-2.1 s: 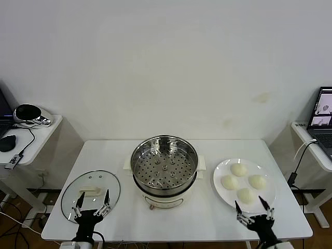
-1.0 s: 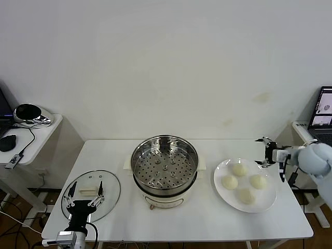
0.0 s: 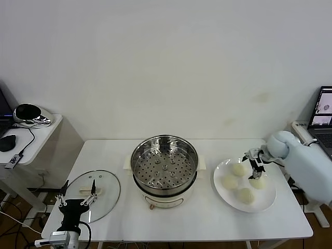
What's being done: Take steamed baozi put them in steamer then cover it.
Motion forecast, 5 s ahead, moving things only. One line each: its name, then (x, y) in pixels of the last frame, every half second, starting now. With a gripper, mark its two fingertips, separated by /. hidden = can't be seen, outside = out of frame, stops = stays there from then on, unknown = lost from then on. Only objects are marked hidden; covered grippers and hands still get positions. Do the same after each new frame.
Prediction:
white baozi: (239, 170) (239, 170) (239, 170) (239, 170) (238, 152) (214, 131) (176, 132) (163, 147) (164, 153) stops
robot's left gripper: (69, 179)/(95, 178) (69, 178)/(95, 178) (70, 178)/(96, 178) (70, 177)/(96, 177) (70, 177)/(96, 177) (70, 179)/(95, 178) (67, 177)/(93, 175) (64, 177)/(90, 175) (64, 177)/(90, 174) (64, 173)/(91, 172) (65, 171)/(92, 170)
robot's right gripper: (241, 162)/(247, 179) (238, 160)/(243, 176) (238, 164)/(242, 177) (240, 165)/(242, 173) (236, 141)/(239, 150) (200, 115)/(206, 125) (164, 135)/(173, 140) (158, 148)/(169, 150) (157, 149)/(171, 152) (161, 133)/(178, 143) (208, 134)/(218, 153)

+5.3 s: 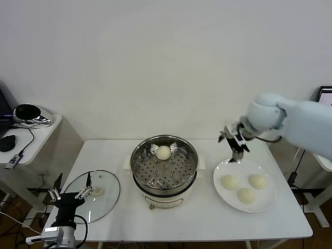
white baozi: (229, 182) (229, 182) (229, 182) (229, 182) (231, 174) (223, 154) (197, 136) (163, 148) (147, 160) (147, 165) (147, 165)
robot's left gripper: (63, 172)/(90, 170) (60, 173)/(87, 172) (59, 175)/(86, 173) (61, 175)/(88, 173) (61, 174)/(88, 172) (62, 173)/(89, 171) (61, 169)/(88, 167) (57, 167)/(85, 165) (58, 167)/(86, 164) (58, 167)/(86, 164) (59, 165)/(87, 162)
robot's right gripper: (224, 150)/(231, 170) (235, 166)/(240, 185) (232, 172)/(237, 190) (228, 174)/(232, 189) (229, 172)/(231, 183) (224, 139)/(226, 151) (184, 125)/(186, 139) (156, 145)/(158, 158) (146, 155)/(148, 167) (146, 155)/(147, 172) (164, 140)/(168, 159)

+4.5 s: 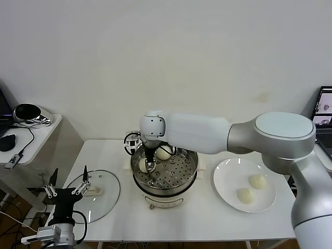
white baozi: (246, 196) (246, 196) (246, 196) (246, 196) (246, 196) (246, 196) (246, 196) (234, 179) (214, 152) (188, 133) (163, 158)
robot's left gripper: (58, 167)/(86, 164) (59, 165)/(87, 162) (64, 167)/(91, 165) (63, 171)/(90, 169) (63, 176)/(89, 174) (62, 177)/(88, 174) (62, 177)/(89, 174) (63, 175)/(89, 173) (65, 173)/(91, 171) (63, 173)/(89, 170) (59, 172)/(86, 168)
robot's right gripper: (146, 155)/(147, 172) (164, 140)/(168, 159) (214, 139)/(222, 159) (241, 163)/(249, 183) (248, 180)/(257, 199) (247, 183)/(254, 201) (245, 188)/(250, 203) (246, 181)/(250, 195) (234, 138)/(237, 152) (177, 130)/(186, 144) (153, 157)/(166, 165)

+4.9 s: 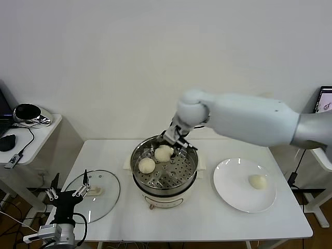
white baozi: (163, 154) (161, 171) (162, 179) stops
white baozi: (257, 182) (257, 182) (257, 182) (257, 182) (257, 182) (257, 182) (257, 182) (257, 182) (259, 179) (254, 168) (229, 141)
robot's left gripper: (60, 172)/(86, 168) (57, 173)/(84, 169) (58, 173)/(85, 169) (60, 170)/(86, 167) (63, 169)/(90, 167) (64, 171)/(90, 169) (61, 171)/(88, 169) (61, 172)/(88, 169) (61, 171)/(88, 169) (63, 169)/(90, 167) (65, 167)/(92, 165)
robot's right gripper: (155, 152)/(168, 161) (153, 172)/(168, 176) (152, 177)/(172, 181) (166, 150)/(185, 160) (215, 141)/(224, 160) (251, 160)/(257, 179) (260, 166)/(265, 184) (258, 172)/(262, 188) (257, 175)/(260, 187) (257, 163)/(260, 175) (224, 129)/(227, 142)

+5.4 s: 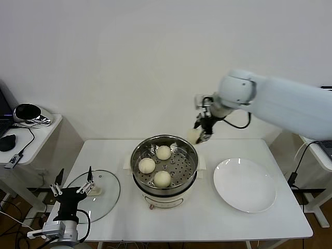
white baozi: (195, 136) (176, 152) (175, 163) stops
robot's left gripper: (64, 167)/(91, 165) (61, 168)/(88, 165) (61, 168)/(88, 165) (63, 168)/(90, 165) (64, 168)/(90, 166) (64, 173)/(90, 171) (58, 176)/(83, 181) (70, 187)/(79, 200) (83, 184)/(85, 198) (89, 176)/(90, 188) (90, 170)/(92, 183)
robot's right gripper: (192, 131)/(194, 144) (175, 147)/(176, 160) (175, 157)/(176, 170) (179, 152)/(180, 170) (179, 139)/(178, 159) (191, 121)/(179, 139) (242, 129)/(221, 138) (302, 155)/(276, 155) (322, 170)/(293, 167) (327, 176)/(297, 171) (326, 178)/(297, 174)

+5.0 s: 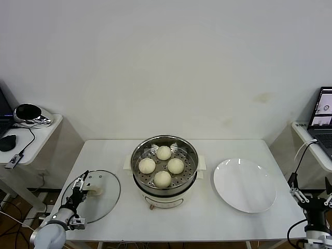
glass lid with cream handle: (91, 197) (90, 197) (84, 197) (69, 180) (94, 161) (134, 159) (161, 161) (166, 163) stops
robot's left gripper: (90, 170)/(92, 183) (89, 175)/(90, 181) (84, 177)/(84, 178) (66, 160)/(67, 161) (85, 140)/(86, 141) (128, 135)/(129, 137) (161, 136)/(161, 137) (166, 139)/(166, 140) (163, 138)/(163, 140) (163, 139)/(163, 141) (162, 136)/(163, 143)
robot's right gripper: (326, 178)/(297, 174) (324, 179)/(295, 175) (317, 176)/(289, 173) (308, 174)/(280, 173) (297, 177)/(270, 176) (293, 180)/(266, 178) (291, 181)/(264, 180) (290, 182)/(264, 180) (289, 182)/(263, 181) stops

